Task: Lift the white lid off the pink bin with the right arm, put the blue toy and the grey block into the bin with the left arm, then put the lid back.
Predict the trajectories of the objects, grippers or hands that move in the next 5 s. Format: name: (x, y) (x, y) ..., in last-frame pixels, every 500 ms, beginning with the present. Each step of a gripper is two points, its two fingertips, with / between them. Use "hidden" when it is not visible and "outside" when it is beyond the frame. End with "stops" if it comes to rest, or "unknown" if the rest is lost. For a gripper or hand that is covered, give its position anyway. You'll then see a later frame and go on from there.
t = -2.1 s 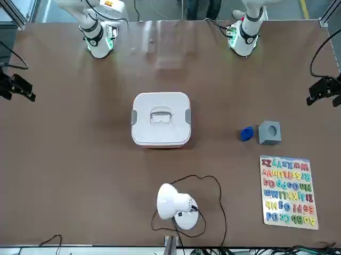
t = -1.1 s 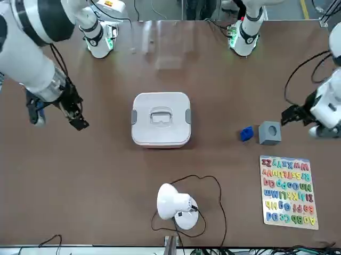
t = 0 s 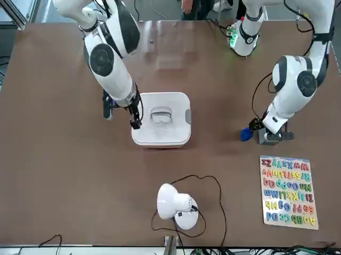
white lid: (161, 118) (161, 118) (161, 118) (161, 118) (161, 118) (161, 118) (158, 113) (139, 108) (109, 113) (91, 116) (90, 116)
blue toy: (247, 134) (247, 134) (247, 134) (248, 136) (249, 137) (252, 136) (250, 137) (222, 136) (195, 128) (176, 123) (173, 127)
left gripper: (135, 129)/(139, 124) (147, 131)/(149, 121) (157, 131)/(158, 119) (158, 127)/(159, 118) (159, 124)/(160, 117) (160, 122)/(160, 116) (156, 117)/(157, 112) (136, 113)/(136, 108) (107, 113)/(107, 109) (88, 114)/(88, 110) (88, 115)/(87, 111)
right gripper: (250, 129)/(262, 131) (245, 130)/(257, 133) (241, 131)/(253, 135) (243, 132)/(254, 137) (245, 134)/(254, 138) (248, 132)/(256, 137) (246, 132)/(255, 138) (217, 131)/(227, 137) (190, 124)/(199, 129) (170, 120)/(180, 125) (168, 124)/(178, 129)

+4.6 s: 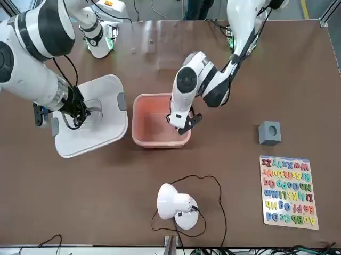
blue toy: (175, 123) (173, 128) (168, 122) stops
grey block: (270, 133) (270, 133) (270, 133) (270, 133) (270, 133) (270, 133) (269, 133) (260, 136) (251, 138) (222, 133) (190, 126)
right gripper: (169, 120)/(178, 125) (168, 125)/(178, 130) (192, 130)/(206, 134) (235, 133)/(249, 135) (264, 137)/(277, 138) (262, 135)/(273, 136) (263, 133)/(270, 135) (254, 134)/(261, 137) (245, 135)/(252, 139) (214, 129)/(223, 133) (180, 121)/(189, 126)

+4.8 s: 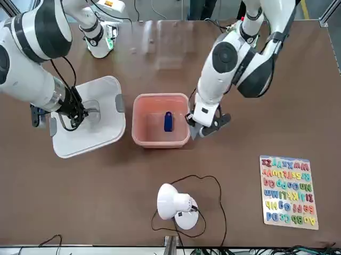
white lid: (88, 117) (88, 117) (90, 117) (98, 117) (112, 119) (141, 123) (158, 120) (159, 121) (161, 120) stops
grey block: (198, 127) (177, 124) (170, 129) (168, 128) (167, 127) hidden hidden hidden hidden hidden hidden
left gripper: (87, 115)/(86, 111) (87, 115)/(86, 111) (89, 115)/(88, 111) (97, 116)/(97, 112) (111, 118)/(111, 113) (138, 123)/(139, 118) (155, 123)/(156, 118) (156, 125)/(157, 120) (160, 125)/(160, 119) (161, 124)/(161, 118) (160, 127)/(160, 118)
right gripper: (190, 122)/(199, 127) (166, 120)/(175, 124) (164, 125)/(177, 130) (196, 138)/(212, 141) (229, 146)/(247, 148) (261, 130)/(282, 131) (283, 110)/(307, 108) (283, 106)/(308, 107) stops

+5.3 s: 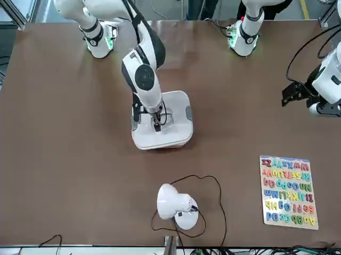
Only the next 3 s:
left gripper: (158, 131)/(158, 120) (144, 129)/(146, 120) (108, 132)/(106, 124) (58, 120)/(61, 114) (38, 101)/(35, 97) (38, 96)/(15, 93) (36, 94)/(12, 93)

